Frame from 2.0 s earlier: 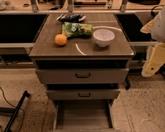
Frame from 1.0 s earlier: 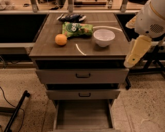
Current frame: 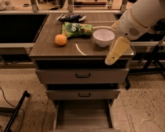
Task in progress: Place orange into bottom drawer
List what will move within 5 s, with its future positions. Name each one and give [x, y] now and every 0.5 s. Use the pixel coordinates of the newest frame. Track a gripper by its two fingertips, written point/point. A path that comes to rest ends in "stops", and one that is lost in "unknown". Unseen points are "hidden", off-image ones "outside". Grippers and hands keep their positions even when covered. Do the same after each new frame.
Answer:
robot gripper: [108, 63]/[111, 27] [96, 60]/[102, 27] [90, 57]/[97, 26] [84, 53]/[91, 22] [77, 51]/[85, 21] [70, 50]/[78, 21] [64, 49]/[72, 24] [60, 49]/[68, 26] [57, 49]/[64, 28] [56, 48]/[62, 30] [56, 45]/[59, 36]

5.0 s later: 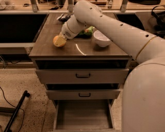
orange: [59, 41] [58, 41] [58, 40] [60, 42] [60, 44] [63, 52] [70, 63] [71, 72] [73, 81] [72, 83] [69, 89]
robot gripper: [56, 45]/[59, 36] [55, 45]/[58, 35] [55, 45]/[58, 34] [58, 48]/[60, 35] [58, 49]/[60, 37] [61, 58]/[63, 45] [67, 69]/[70, 55] [69, 78]/[72, 65] [70, 87]/[73, 74] [69, 89]/[72, 76] [66, 95]/[69, 82]

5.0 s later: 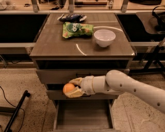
orange: [69, 89] [66, 98] [63, 107] [63, 108] [64, 112] [65, 116] [64, 119] [65, 119] [67, 118] [69, 117] [71, 116]
robot gripper: [66, 95]/[69, 82] [63, 104]/[65, 92] [61, 112]/[63, 101] [61, 113]/[63, 102] [62, 117]/[64, 105] [63, 120]/[64, 110] [62, 124]/[64, 113] [63, 123]/[65, 113] [65, 123]/[67, 113] [67, 121]/[69, 112] [70, 120]/[72, 111]

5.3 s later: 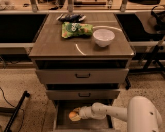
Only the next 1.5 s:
orange: [73, 115] [74, 115] [75, 119] [75, 123]
robot gripper: [71, 119]/[73, 111] [73, 118]/[75, 110] [75, 121]/[80, 107] [77, 125]/[85, 105]

